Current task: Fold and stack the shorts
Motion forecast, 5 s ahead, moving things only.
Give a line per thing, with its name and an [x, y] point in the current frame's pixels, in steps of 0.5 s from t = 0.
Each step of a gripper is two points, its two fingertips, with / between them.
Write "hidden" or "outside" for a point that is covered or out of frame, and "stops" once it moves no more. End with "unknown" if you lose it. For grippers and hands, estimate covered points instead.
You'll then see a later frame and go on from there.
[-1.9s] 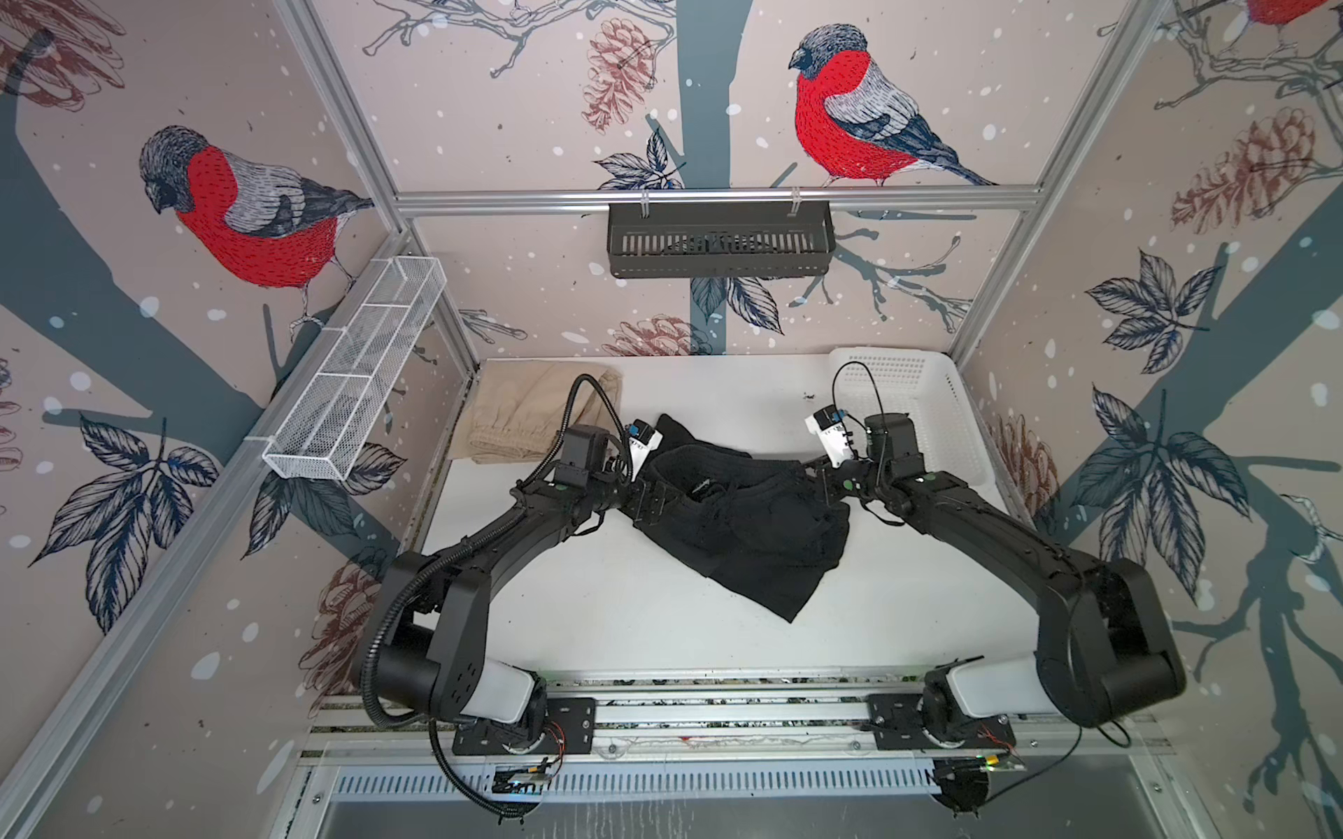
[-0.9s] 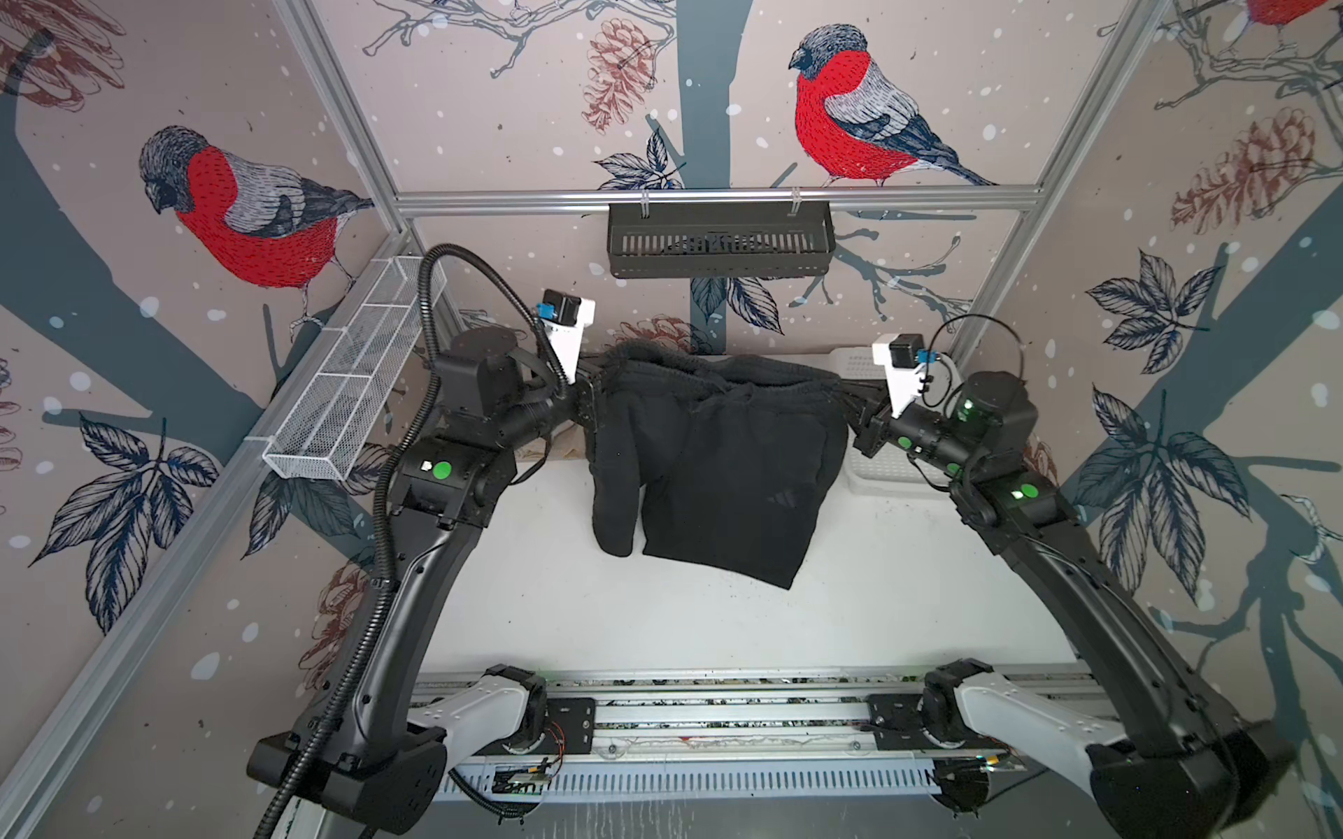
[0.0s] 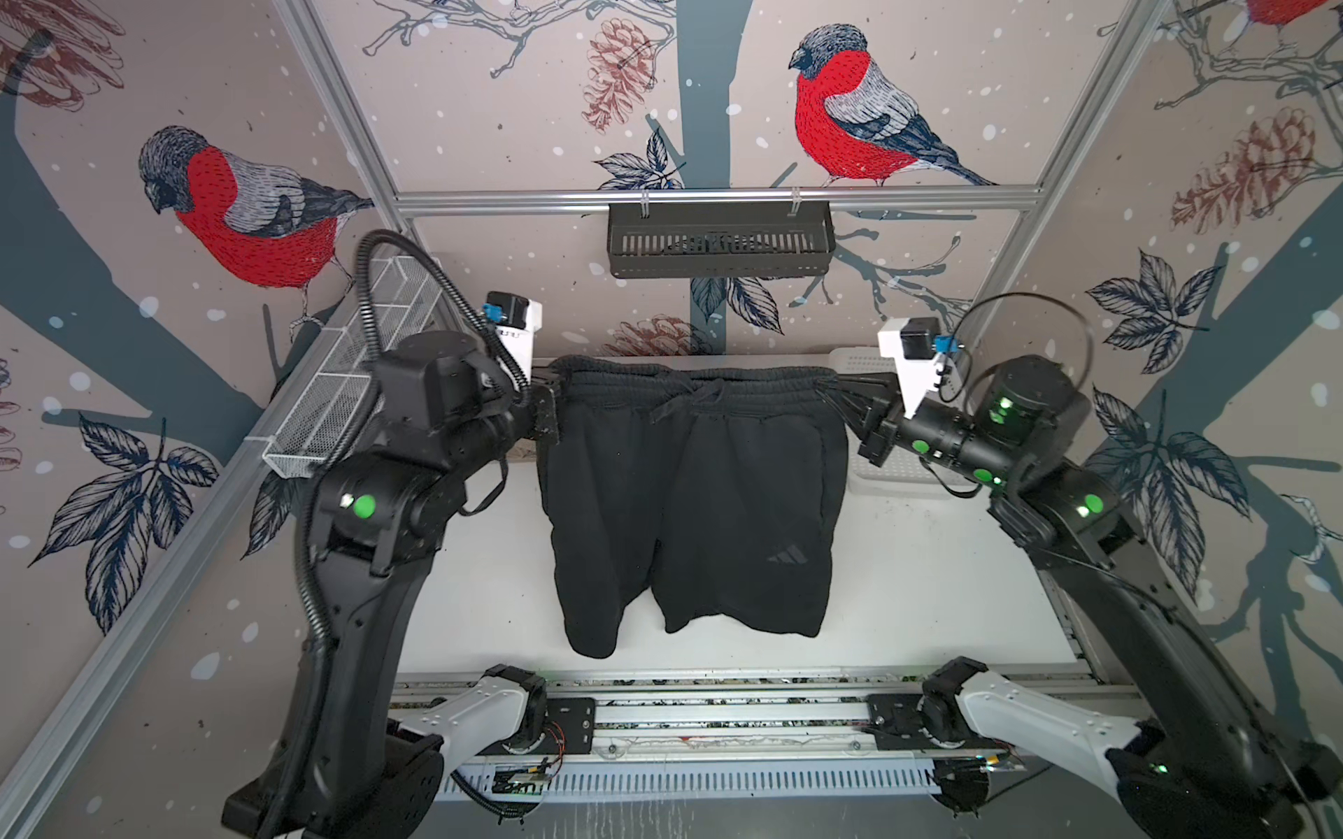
black shorts: [692, 497] [686, 451] [701, 464] [692, 512] [686, 496] [684, 493] [684, 493] [684, 493] [684, 492] [688, 491] [698, 493]
robot's left gripper: [565, 370]/[570, 371] [580, 366]/[584, 367] [535, 362]/[540, 364] [585, 376]/[590, 377] [575, 370]/[601, 371] [592, 397]/[638, 394] [617, 516]/[663, 517] [667, 555]/[709, 566] [696, 507]/[742, 516] [646, 534]/[693, 541] [704, 573]/[744, 589]
robot's right gripper: [817, 382]/[820, 378] [789, 374]/[792, 371] [861, 408]/[863, 402] [801, 387]/[804, 385] [750, 378]/[762, 371] [763, 398]/[794, 390] [797, 462]/[831, 460] [807, 472]/[843, 470] [799, 533]/[835, 528] [814, 531]/[815, 531] [843, 521]/[845, 521]

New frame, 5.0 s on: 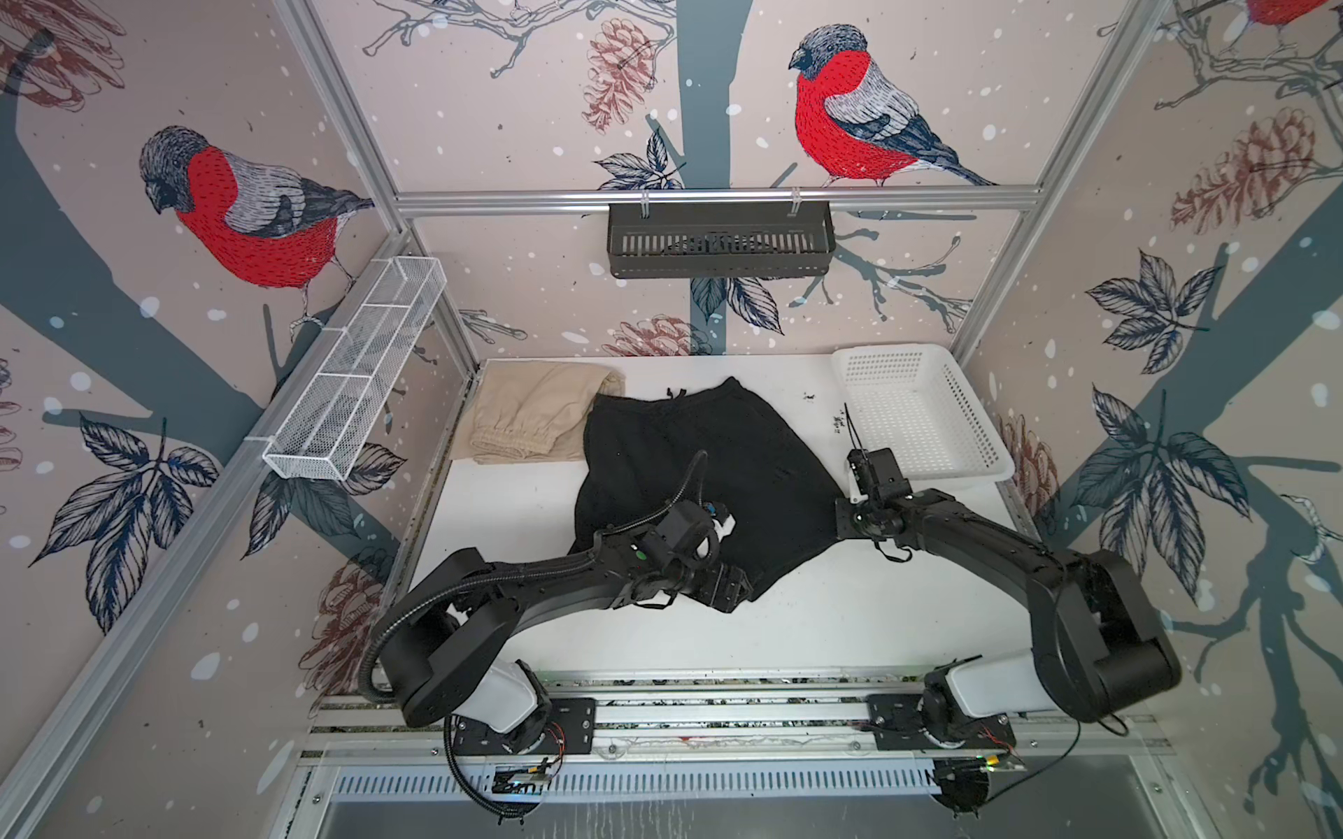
black shorts: [699, 493] [702, 493] [709, 491] [715, 488] [720, 489] [723, 498] [724, 501] [724, 501] [736, 509] [748, 518] [739, 513]
robot's left gripper: [710, 575]/[750, 592] [641, 475]/[691, 478] [504, 426]/[556, 407] [500, 435]/[551, 416] [557, 438]/[603, 428] [611, 421]/[654, 423] [657, 416]/[693, 427] [604, 411]/[646, 411] [586, 419]/[629, 416] [639, 410]/[679, 419] [682, 411]/[718, 425]
robot's right gripper: [842, 520]/[847, 520] [763, 521]/[793, 506] [587, 599]/[604, 558] [601, 580]/[603, 574] [677, 626]/[679, 618] [737, 585]/[759, 561] [763, 561]/[799, 558] [678, 585]/[712, 559] [663, 616]/[674, 602] [731, 645]/[757, 626] [739, 583]/[771, 571]

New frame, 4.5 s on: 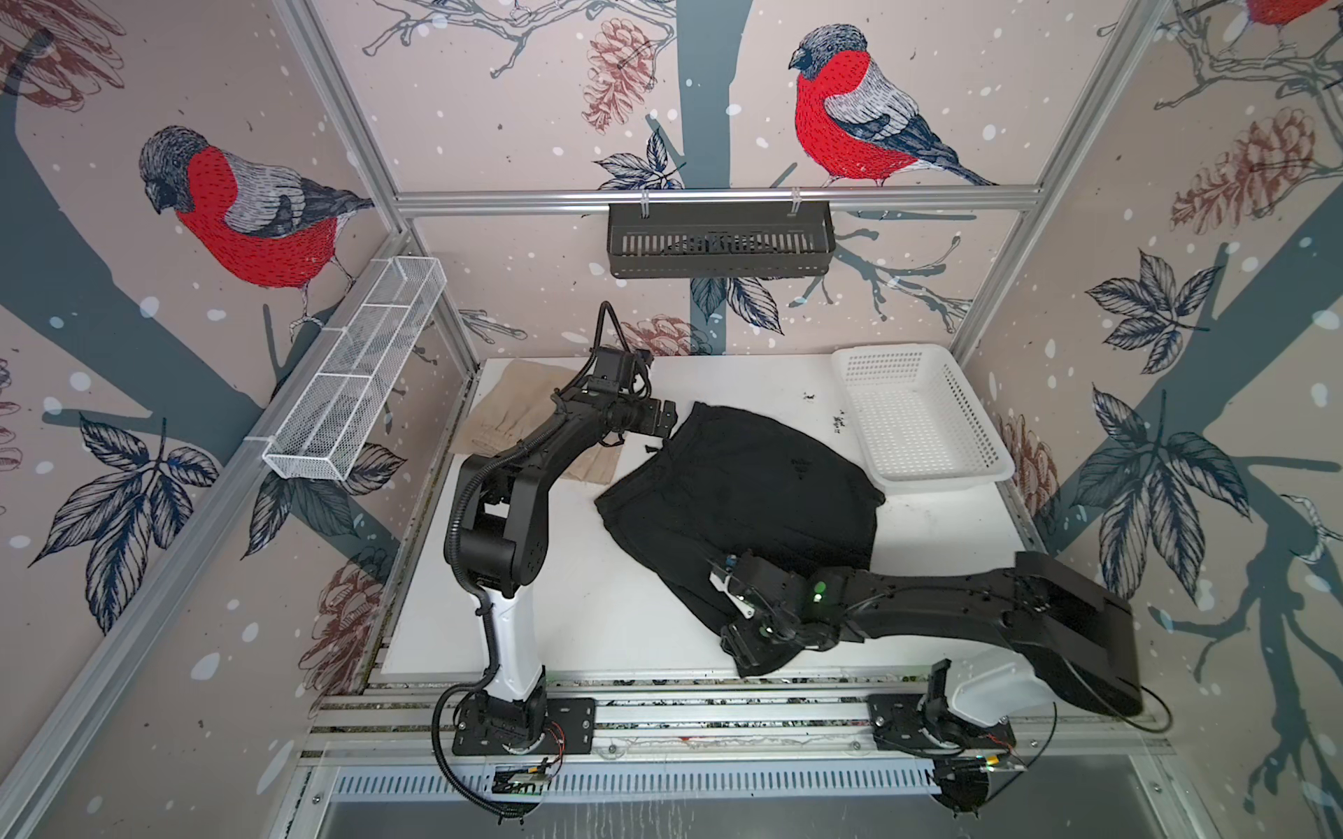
black shorts: [749, 518] [739, 513] [730, 508] [724, 505] [724, 505] [724, 504] [727, 501] [728, 496] [727, 487] [720, 485] [718, 499]
robot's left gripper: [635, 411]/[676, 419] [687, 412]/[722, 427] [609, 409]/[650, 414] [583, 395]/[629, 396] [551, 485]/[598, 470] [560, 522]/[602, 502] [581, 520]/[596, 513] [577, 537]/[610, 522] [584, 495]/[588, 494] [563, 461]/[566, 460] [559, 477]/[563, 476]
robot's right gripper: [724, 646]/[748, 626] [739, 584]/[771, 572] [766, 540]/[802, 537] [761, 489]/[798, 483] [752, 612]/[788, 594] [758, 646]/[795, 633] [782, 631]/[787, 630] [785, 635]/[789, 634] [783, 599]/[788, 598] [803, 539]/[808, 536] [835, 538]/[840, 535]

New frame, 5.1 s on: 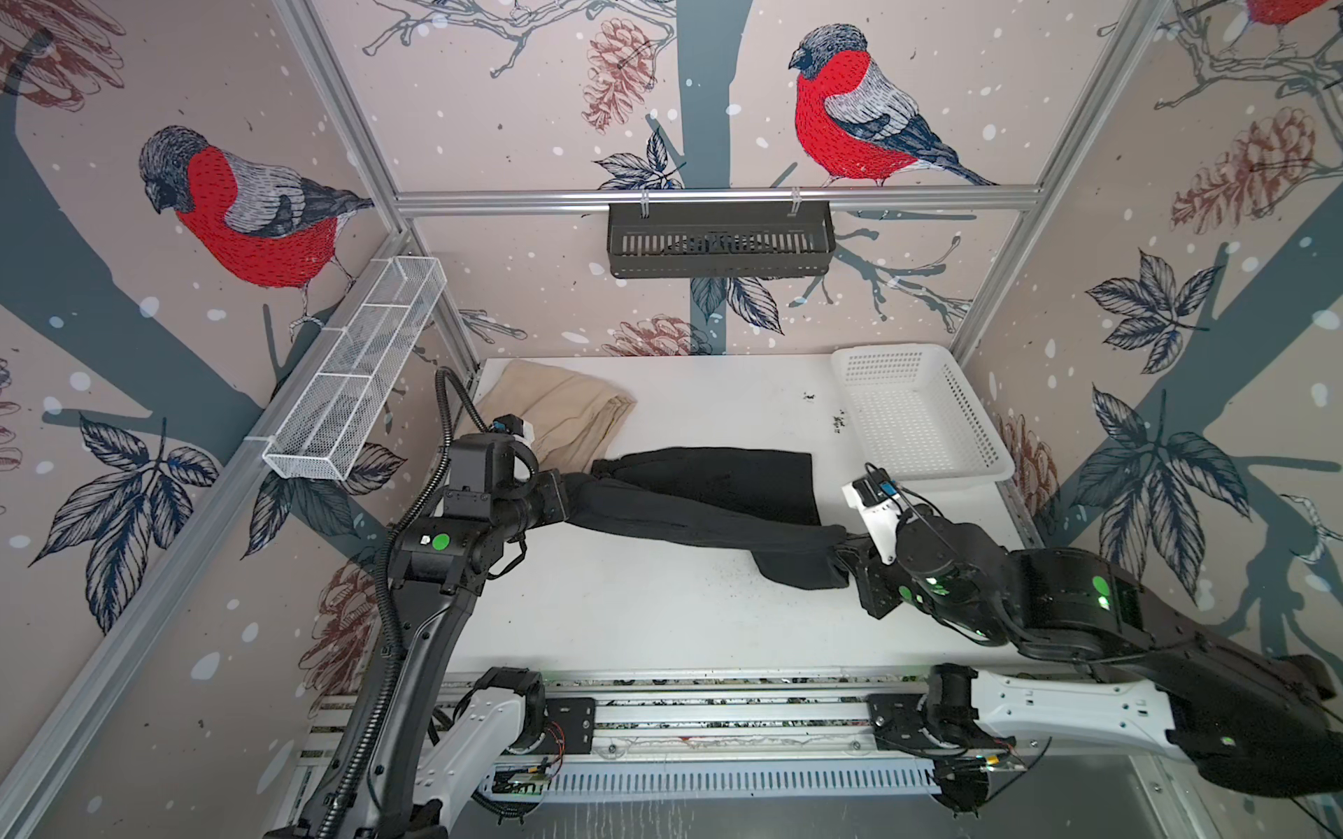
robot's left gripper: [558, 485]/[562, 484] [569, 513]/[573, 512] [574, 469]/[578, 468] [558, 485]/[563, 484] [566, 491]/[570, 490] [585, 461]/[589, 460] [587, 460]/[591, 459] [561, 443]/[607, 438] [581, 425]/[624, 419] [620, 475]/[652, 471] [612, 494]/[656, 488]
robot's right gripper: [834, 547]/[838, 544] [838, 498]/[843, 497] [822, 472]/[826, 471] [838, 534]/[842, 532] [840, 501]/[845, 500] [817, 467]/[821, 466] [804, 465]/[808, 464] [788, 457]/[816, 452] [774, 479]/[790, 474] [776, 557]/[783, 556] [808, 504]/[830, 506]

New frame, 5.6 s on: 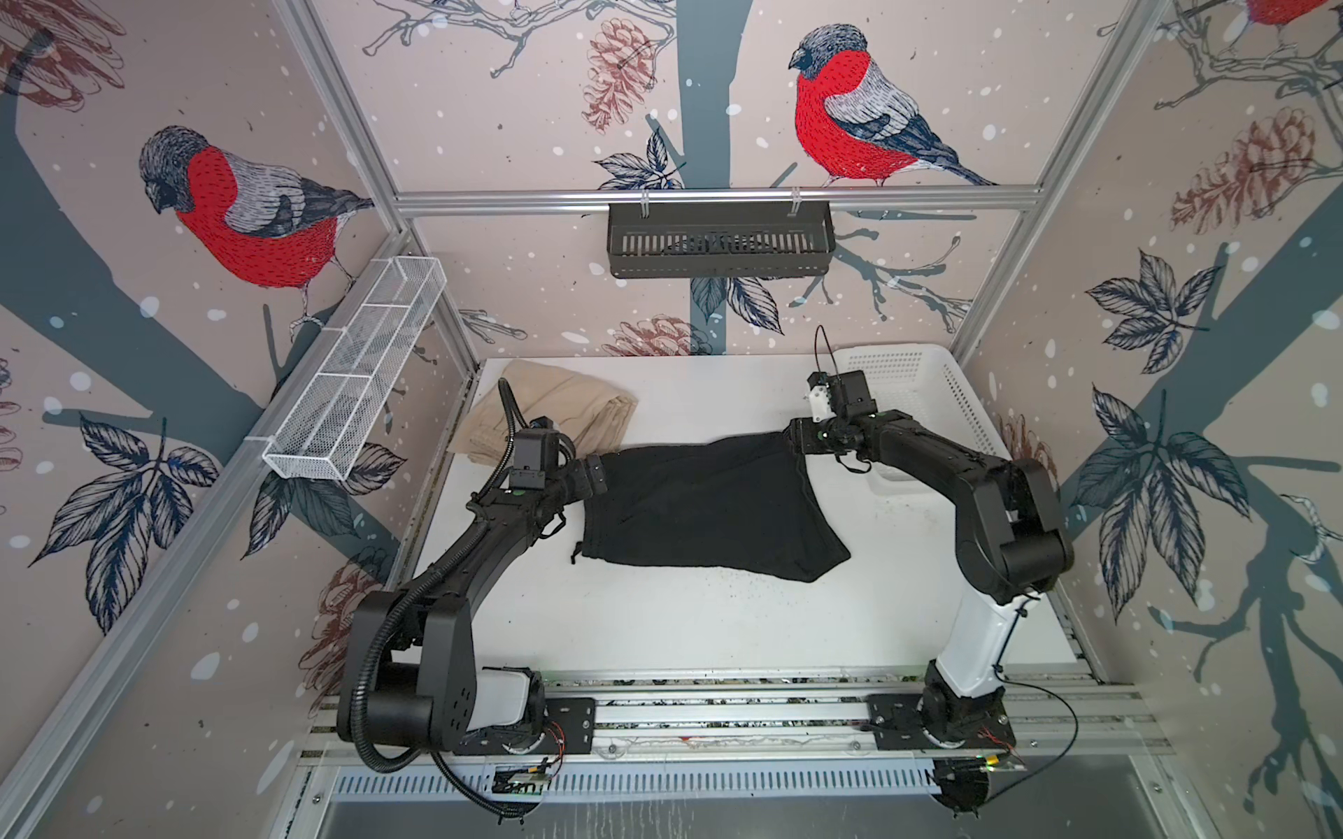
robot's left gripper: [558, 482]/[603, 467] [578, 471]/[608, 464] [596, 459]/[597, 459] [581, 470]/[611, 462] [583, 465]/[585, 465] [563, 484]/[595, 475] [569, 464]/[614, 453] [599, 492]/[639, 485] [611, 496]/[653, 487] [512, 463]/[561, 440] [505, 483]/[550, 459]
robot's right gripper: [784, 439]/[810, 438] [776, 435]/[778, 435] [783, 426]/[784, 426] [777, 428]/[778, 428] [787, 427]/[789, 426] [769, 433]/[791, 430] [745, 478]/[769, 469] [758, 563]/[766, 560] [802, 523]/[820, 521] [665, 561]/[690, 513] [634, 595]/[634, 539]

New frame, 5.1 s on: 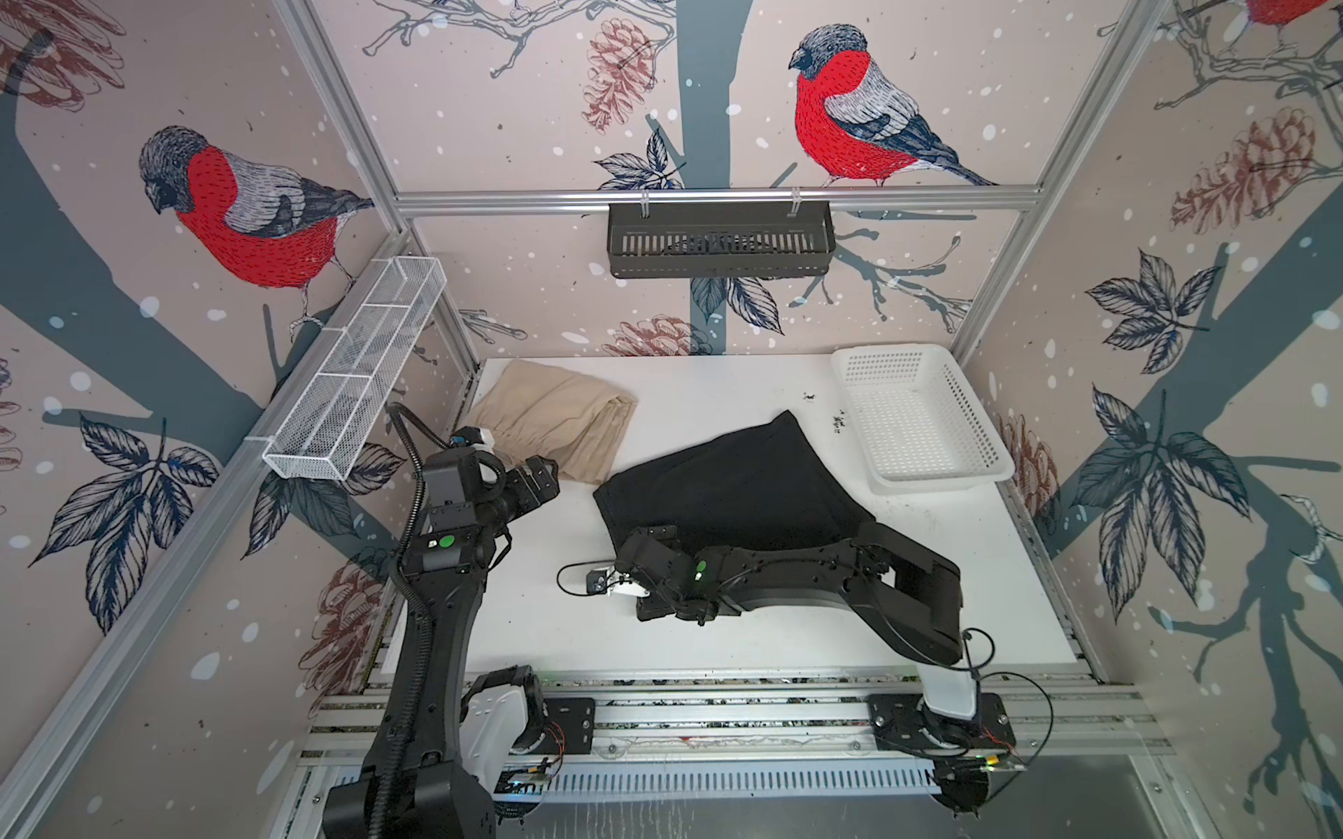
black shorts: [732, 503] [732, 503] [734, 499] [734, 499] [729, 503] [725, 507] [709, 510] [676, 514] [659, 520] stops
robot's left gripper: [510, 486]/[554, 463] [517, 502]/[558, 476] [552, 537]/[582, 508] [589, 543]/[611, 514] [598, 537]/[616, 508] [605, 530]/[620, 505] [609, 495]/[611, 493] [588, 481]/[591, 479] [570, 466]/[573, 464] stops
robot's right gripper: [642, 591]/[640, 536] [643, 570]/[643, 541] [646, 555]/[647, 548] [644, 555]/[647, 547] [636, 553]/[638, 546] [627, 556]/[630, 548] [638, 539]/[661, 500] [674, 555]/[675, 552] [623, 541]/[628, 532] [641, 503]/[644, 499] [625, 486]/[631, 479]

